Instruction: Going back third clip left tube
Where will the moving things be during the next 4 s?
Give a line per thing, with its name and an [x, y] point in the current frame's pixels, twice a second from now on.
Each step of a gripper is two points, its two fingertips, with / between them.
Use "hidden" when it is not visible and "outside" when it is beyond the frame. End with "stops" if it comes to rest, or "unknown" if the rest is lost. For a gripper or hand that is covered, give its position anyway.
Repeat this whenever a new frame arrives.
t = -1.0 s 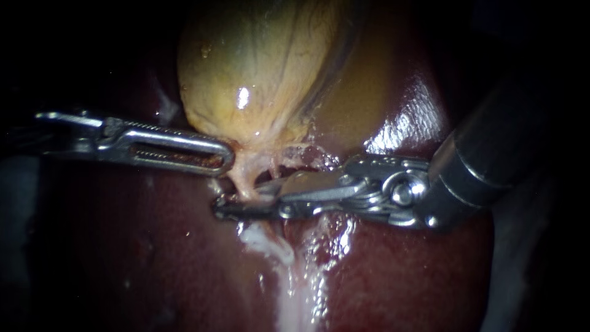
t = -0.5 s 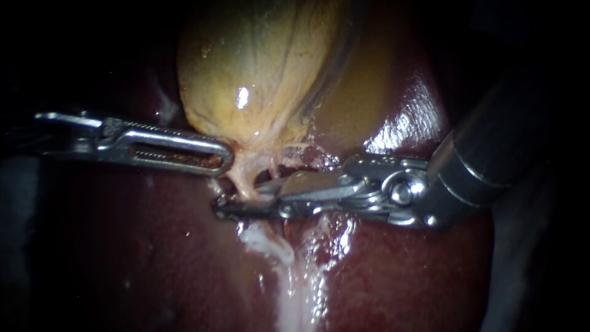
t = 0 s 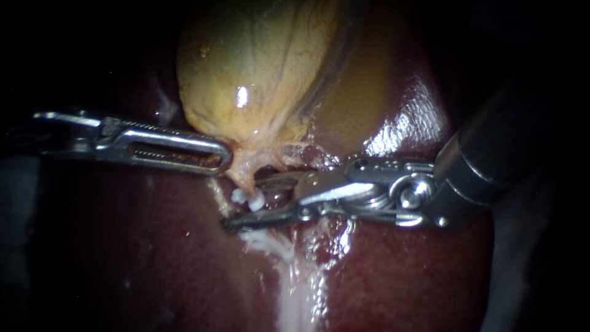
white surgical clip: [248, 198] [249, 201] [248, 202] [246, 203] [245, 203] [245, 203] [245, 203] [252, 203] [270, 200]
left gripper: [231, 159]/[229, 163] [230, 159]/[228, 163] [231, 159]/[228, 163] [232, 159]/[229, 163] [232, 159]/[229, 164] [231, 160]/[229, 164] [231, 160]/[229, 164] [241, 158]/[237, 165] [273, 155]/[268, 163]
right gripper: [222, 224]/[247, 181] [239, 229]/[261, 187] [241, 234]/[262, 191] [224, 240]/[257, 195] [242, 234]/[264, 189] [290, 231]/[299, 177] [332, 227]/[335, 166] [348, 226]/[349, 166] [357, 225]/[357, 164]

